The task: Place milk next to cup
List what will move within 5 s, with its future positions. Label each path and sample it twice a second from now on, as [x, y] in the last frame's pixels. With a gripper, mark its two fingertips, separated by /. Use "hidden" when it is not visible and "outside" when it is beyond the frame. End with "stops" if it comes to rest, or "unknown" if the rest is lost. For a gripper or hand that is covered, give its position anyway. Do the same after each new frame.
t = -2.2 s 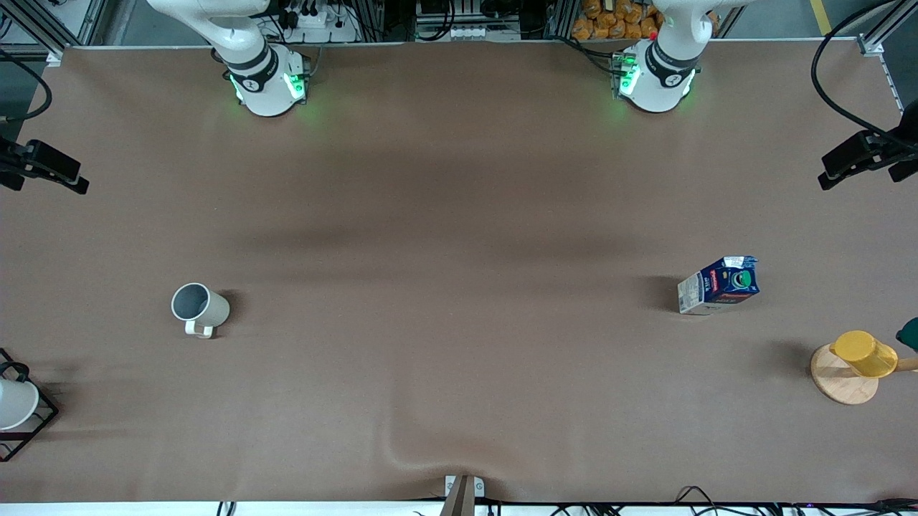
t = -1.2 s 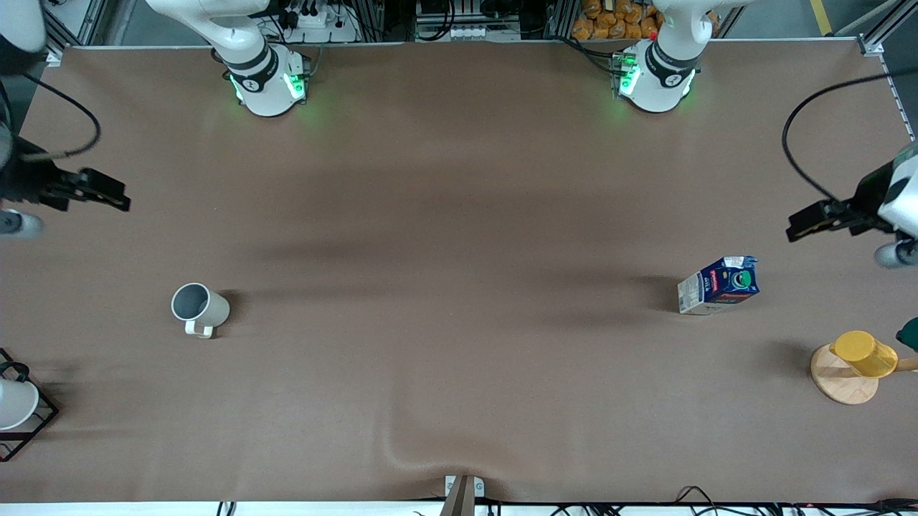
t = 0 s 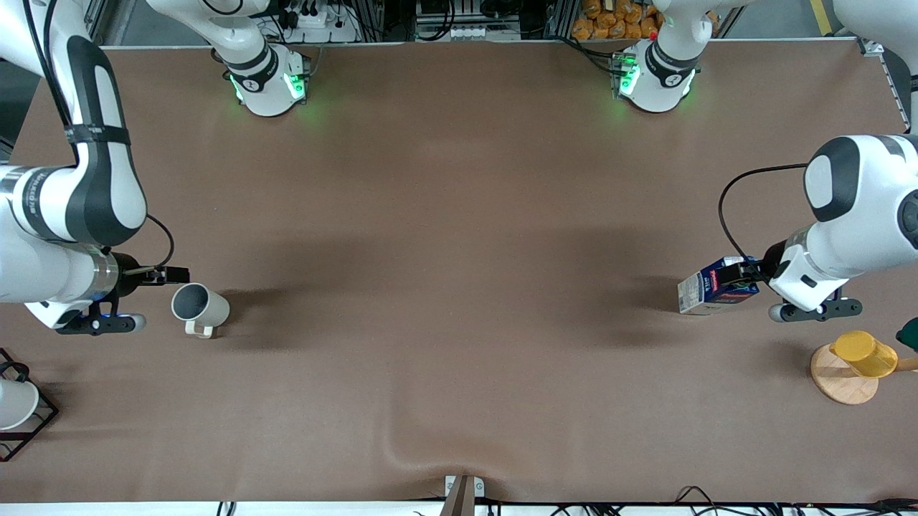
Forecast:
white mug: [199, 308] [199, 308] [199, 308] [199, 308] [199, 308] [200, 312] [255, 312] [309, 312] [364, 312] [421, 310] [433, 312]
blue and white milk carton: [717, 285] [717, 285] [717, 285] [716, 285] [714, 285] [718, 289] [717, 287] [716, 285] [713, 282] [691, 278] [645, 266]
robot's left gripper: [722, 282]/[766, 277] [715, 279]/[758, 275] [712, 281]/[754, 277] [716, 282]/[747, 279] [719, 282]/[742, 280] [726, 285]/[746, 283] [729, 280]/[751, 279] [735, 275]/[758, 274] [720, 274]/[742, 271] [695, 271]/[717, 267] [648, 260]/[670, 255]
robot's right gripper: [141, 279]/[186, 277] [155, 290]/[197, 288] [177, 296]/[217, 293] [185, 305]/[224, 302] [203, 305]/[215, 304] [207, 308]/[209, 308] [210, 317]/[212, 317] [277, 316]/[279, 315] [374, 297]/[376, 297] [434, 296]/[436, 296] [434, 296]/[449, 293]

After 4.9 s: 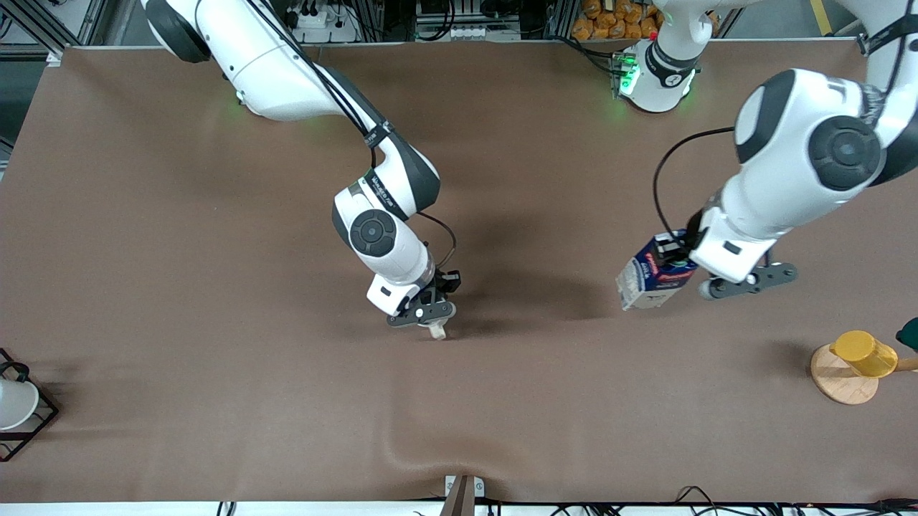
blue and white milk carton: [657, 269] [586, 248] [527, 226] [478, 211] [460, 231] [448, 244] [445, 249] [442, 253] stops
robot's left gripper: [659, 263]/[680, 258] [587, 239]/[608, 234] [520, 213]/[540, 210] [468, 199]/[488, 198] [452, 219]/[472, 219] [443, 232]/[462, 232] [440, 242]/[460, 243] [439, 243]/[461, 245] [429, 241]/[472, 245] [522, 235]/[575, 231] [710, 238]/[766, 222]
robot's right gripper: [435, 296]/[445, 294] [412, 306]/[450, 300] [291, 311]/[334, 310] [178, 315]/[221, 312] [129, 270]/[175, 267] [101, 217]/[152, 213] [88, 192]/[140, 194] [86, 188]/[137, 192] [85, 189]/[136, 193] [82, 191]/[134, 195] [72, 191]/[125, 196]

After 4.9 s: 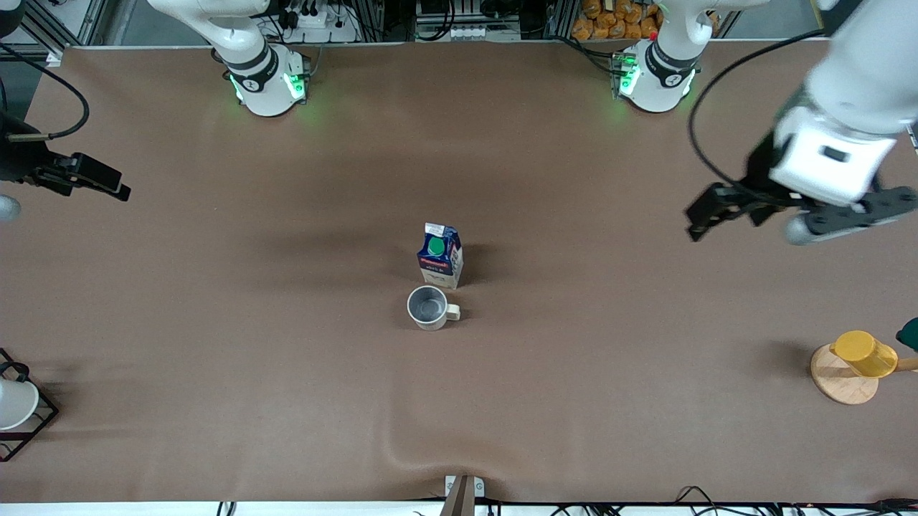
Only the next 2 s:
robot's left gripper: [690, 236]/[746, 222] [757, 235]/[810, 215] [770, 210]/[828, 197] [778, 198]/[841, 190] [768, 179]/[831, 176]
robot's right gripper: [74, 191]/[127, 195] [63, 186]/[117, 192] [59, 186]/[114, 191] stops

